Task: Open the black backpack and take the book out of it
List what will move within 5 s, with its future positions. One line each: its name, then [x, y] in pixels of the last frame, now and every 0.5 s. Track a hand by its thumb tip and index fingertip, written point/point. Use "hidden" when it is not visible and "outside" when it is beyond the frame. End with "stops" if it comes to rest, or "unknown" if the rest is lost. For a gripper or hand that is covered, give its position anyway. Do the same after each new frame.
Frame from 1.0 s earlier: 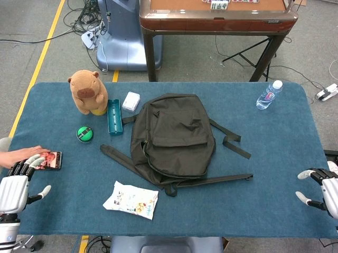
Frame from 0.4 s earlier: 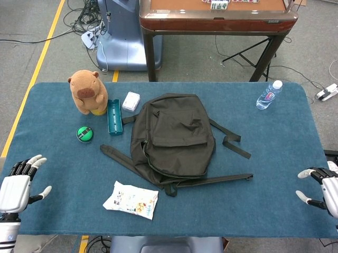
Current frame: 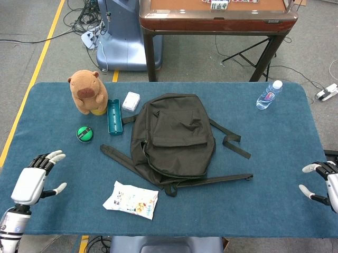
black backpack: [173, 141] [173, 141] [173, 141] [173, 141] [172, 142] [170, 148] [169, 154] stops
white snack bag: [132, 200] [132, 200] [132, 200] [132, 200] [132, 200] [132, 204] [131, 207] stops
left robot hand: [66, 184]/[65, 155] [111, 182]/[121, 155] [145, 182]/[160, 157] [157, 176]/[172, 155] [161, 169]/[169, 159] [157, 177]/[162, 171] [158, 169]/[161, 162] [155, 148]/[156, 140] [146, 137]/[145, 128] [141, 135]/[140, 126] [140, 136]/[139, 127]
right robot hand: [300, 186]/[303, 171] [296, 184]/[298, 169] [294, 183]/[297, 168] [299, 183]/[302, 168] [301, 183]/[304, 168] [300, 183]/[303, 168] [282, 188]/[282, 173] [242, 196]/[238, 183] [209, 197]/[203, 186] [191, 191]/[185, 180] [183, 186]/[176, 174]

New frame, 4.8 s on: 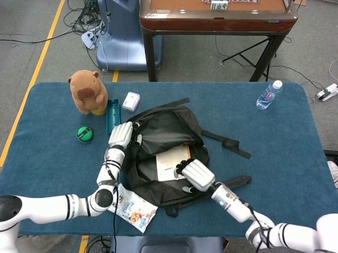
white and yellow book: [174, 161] [174, 161] [173, 161] [171, 159] [169, 158] [168, 157] [168, 159] [180, 163] [210, 149] [225, 150] [226, 153]
left robot hand: [140, 135]/[139, 126] [140, 136]/[138, 127] [139, 136]/[138, 128] [138, 137]/[137, 128] [137, 136]/[136, 127] [137, 136]/[135, 127] [136, 134]/[134, 125] [136, 137]/[136, 128] [132, 147]/[136, 136] [131, 167]/[134, 149] [141, 177]/[142, 153]
right robot hand: [183, 188]/[176, 177] [182, 183]/[174, 171] [180, 180]/[172, 167] [177, 178]/[169, 166] [174, 174]/[167, 164] [170, 166]/[166, 162] [169, 165]/[164, 159] [189, 164]/[177, 153] [225, 150]/[214, 135] [237, 145]/[227, 130] [234, 148]/[225, 134]

